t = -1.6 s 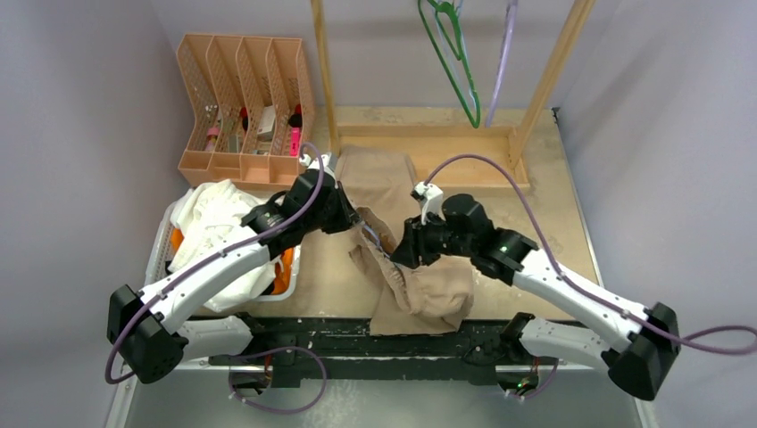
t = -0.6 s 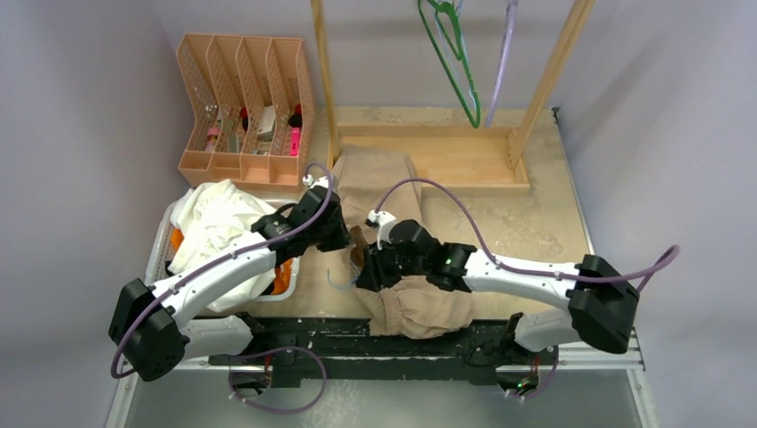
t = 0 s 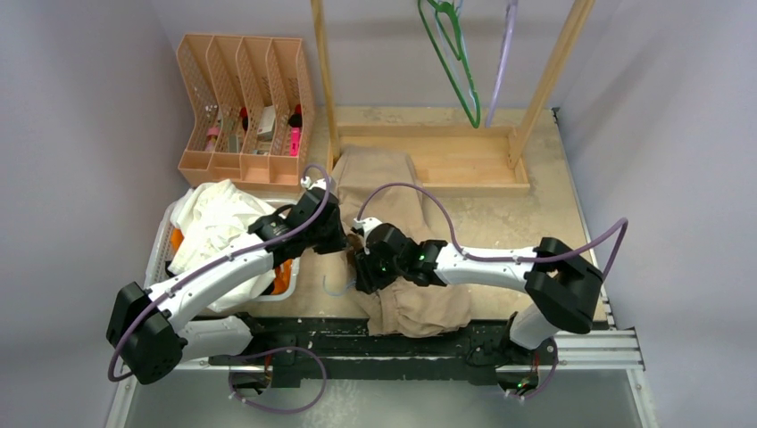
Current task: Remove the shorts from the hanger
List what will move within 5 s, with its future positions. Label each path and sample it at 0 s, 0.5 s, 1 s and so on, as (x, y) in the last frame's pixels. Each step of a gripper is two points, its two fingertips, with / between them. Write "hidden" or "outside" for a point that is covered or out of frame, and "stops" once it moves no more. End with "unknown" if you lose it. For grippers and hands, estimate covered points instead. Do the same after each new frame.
light blue wire hanger: (364, 268) (362, 262) (363, 258) (367, 263) (368, 262) (380, 245) (390, 238) (399, 232) (403, 227) (403, 227) (420, 220)
robot's left gripper: (347, 243)/(349, 243) (344, 242)/(346, 241) (326, 205)/(328, 205) (315, 215)/(317, 215) (321, 210)/(322, 210) (320, 219)/(322, 219) (324, 223)/(329, 223) (314, 221)/(336, 215) (350, 238)/(370, 233) (377, 270)/(400, 274) (394, 273)/(396, 273)
robot's right gripper: (357, 287)/(368, 280) (367, 283)/(367, 283) (379, 297)/(379, 297) (392, 297)/(392, 297) (394, 305)/(394, 305) (407, 281)/(407, 281) (409, 258)/(409, 258) (406, 242)/(406, 242) (405, 232)/(405, 232) stops

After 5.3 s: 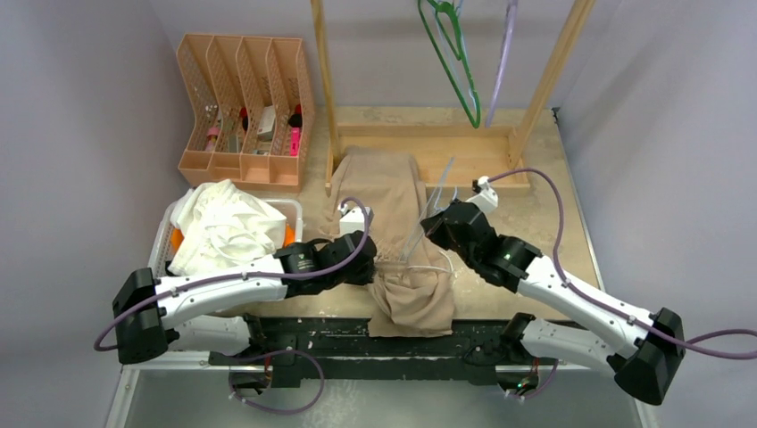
light blue wire hanger: (432, 215) (462, 216) (472, 225) (429, 242) (405, 239) (391, 234) (382, 228) (361, 221) (345, 217) (345, 211) (349, 210)
robot's left gripper: (371, 268)/(373, 268) (341, 239)/(343, 239) (325, 204)/(353, 203) (361, 225)/(385, 226) (369, 213)/(391, 204) (382, 208)/(386, 202) (374, 203)/(374, 202) (333, 190)/(333, 188) (317, 184)/(317, 183) (323, 182)/(322, 180) (325, 182)/(324, 180)
robot's right gripper: (425, 222)/(425, 222) (455, 216)/(455, 216) (464, 224)/(464, 224) (427, 244)/(427, 244) (402, 243)/(402, 243) (393, 246)/(393, 246) (389, 249)/(400, 245) (410, 254)/(427, 247) (396, 272)/(413, 256) (390, 266)/(405, 248) (396, 256)/(397, 255)

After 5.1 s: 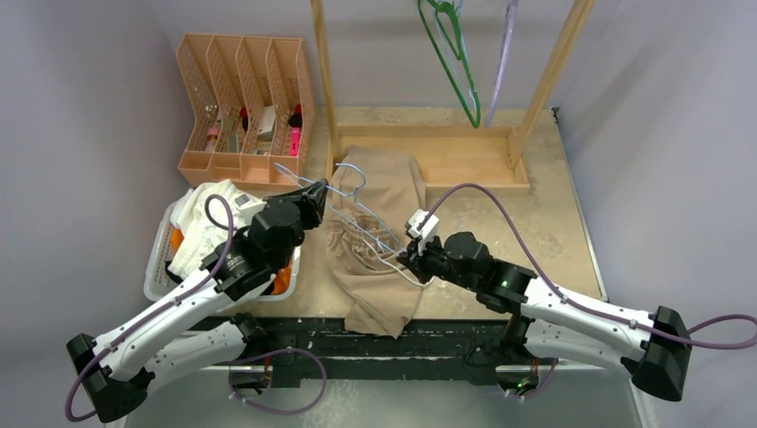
light blue wire hanger: (349, 210) (361, 190) (370, 175) (365, 181) (365, 194) (361, 192) (356, 185) (357, 168) (378, 129) (394, 90) (392, 59)
robot's left gripper: (324, 182)/(324, 180) (316, 189)/(308, 163) (326, 201)/(346, 179) (346, 200)/(365, 192) (346, 206)/(347, 204) (339, 195)/(340, 194) (341, 201)/(342, 199) (345, 209)/(351, 194) (331, 211)/(344, 194) (333, 216)/(355, 201) (338, 222)/(363, 209)
robot's right gripper: (398, 256)/(398, 256) (402, 246)/(402, 246) (399, 242)/(399, 242) (395, 247)/(395, 247) (378, 259)/(392, 250) (383, 263)/(392, 259) (387, 256)/(388, 256) (388, 239)/(388, 239) (412, 205)/(412, 205) (414, 171)/(414, 171) (420, 132)/(420, 132)

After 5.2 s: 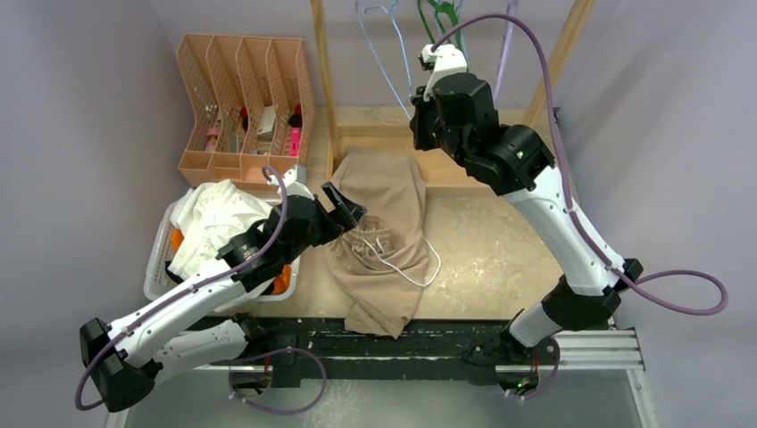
beige drawstring shorts: (378, 236) (378, 236) (378, 236) (378, 236) (378, 236) (378, 236) (378, 236) (380, 239) (384, 244) (381, 251) (393, 253)
light blue wire hanger: (390, 45) (395, 46) (398, 48) (397, 50) (404, 50) stops
robot's left gripper: (338, 222)/(364, 209) (342, 218)/(367, 204) (341, 218)/(367, 204) (338, 218)/(363, 204) (313, 210)/(340, 194) (308, 215)/(336, 199) (306, 225)/(333, 208) (278, 229)/(303, 208) (302, 237)/(329, 219) (313, 239)/(338, 221) (333, 245)/(362, 233)
robot's right gripper: (415, 121)/(415, 121) (423, 116)/(423, 116) (415, 122)/(415, 122) (417, 120)/(418, 120) (414, 148)/(434, 144) (425, 230)/(446, 228) (391, 245)/(421, 252) (371, 246)/(398, 247) (394, 256)/(394, 256) (380, 231)/(380, 231) (405, 263)/(414, 265)

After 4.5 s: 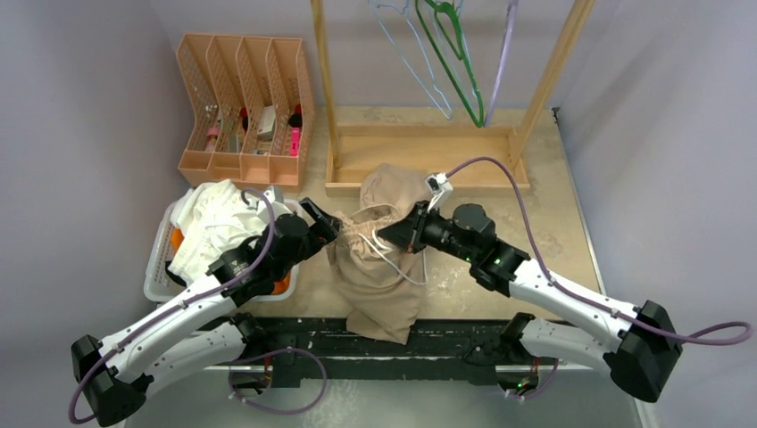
beige drawstring shorts: (381, 252) (393, 253) (395, 253) (393, 253) (384, 249) (365, 229) (324, 198) (279, 162) (226, 179) (222, 218) (231, 236)
robot's left gripper: (314, 238)/(339, 221) (335, 245)/(364, 235) (367, 248)/(398, 236) (379, 248)/(407, 241) (383, 248)/(385, 248) (346, 195)/(350, 194) (304, 171)/(309, 170) (250, 148)/(255, 145) (193, 147)/(199, 143) (220, 212)/(224, 209) (228, 250)/(230, 247)
robot's right gripper: (380, 232)/(380, 232) (406, 262)/(419, 266) (442, 245)/(466, 263) (447, 249)/(473, 268) (458, 245)/(483, 266) (456, 244)/(480, 264) (446, 244)/(473, 260) (437, 244)/(464, 258) (430, 246)/(458, 259) stops

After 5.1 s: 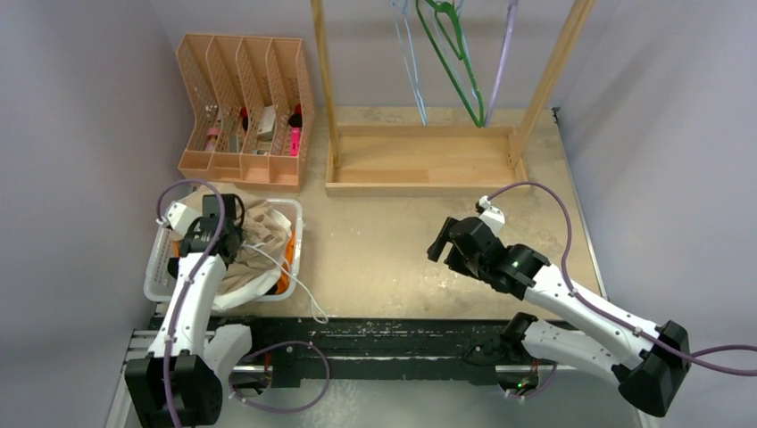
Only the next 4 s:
robot's left gripper: (230, 248)/(233, 244) (199, 240)/(215, 209) (214, 225)/(236, 199) (245, 269)/(267, 250) (258, 232)/(259, 231) (225, 240)/(226, 238) (226, 242)/(240, 223) (167, 200)/(192, 168) (180, 185)/(213, 160)
robot's right gripper: (430, 250)/(459, 262) (434, 249)/(462, 261) (431, 249)/(460, 260) (422, 249)/(451, 259) (422, 248)/(450, 258) (428, 247)/(456, 259) (436, 235)/(466, 247) (475, 205)/(508, 223) (520, 182)/(552, 205)

